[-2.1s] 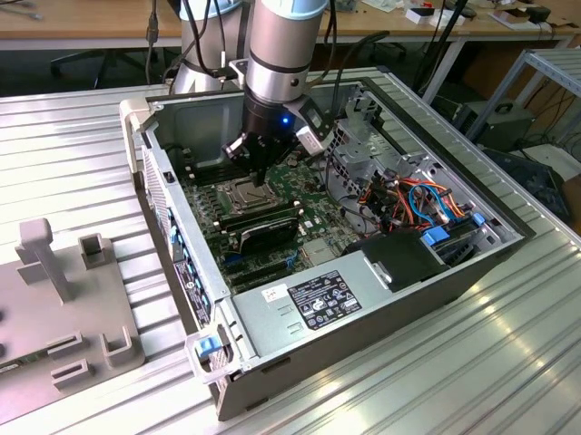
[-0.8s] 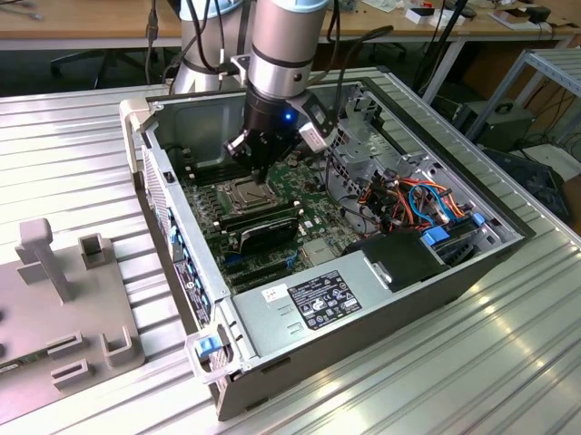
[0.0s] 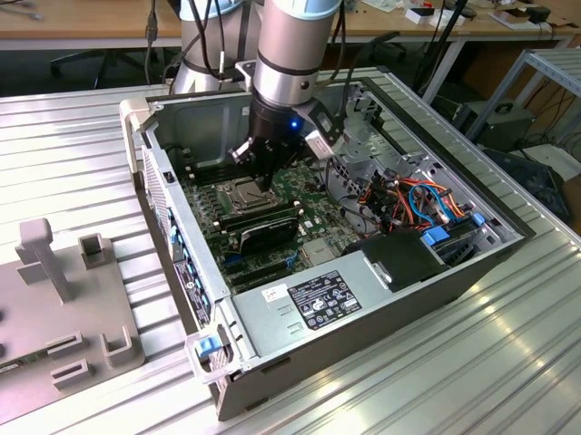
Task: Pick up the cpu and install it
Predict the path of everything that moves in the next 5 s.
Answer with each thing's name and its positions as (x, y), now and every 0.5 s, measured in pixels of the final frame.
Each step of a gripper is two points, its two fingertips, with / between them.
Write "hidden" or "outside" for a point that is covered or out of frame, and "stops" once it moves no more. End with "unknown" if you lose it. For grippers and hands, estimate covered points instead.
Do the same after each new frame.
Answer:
gripper: (264, 186)/(264, 186) (265, 188)/(264, 188) (262, 189)/(262, 189) (257, 190)/(257, 190) (253, 191)/(253, 191) (253, 191)/(253, 191) (250, 193)/(250, 193) (248, 195)/(248, 196) (246, 200)/(246, 200) stops

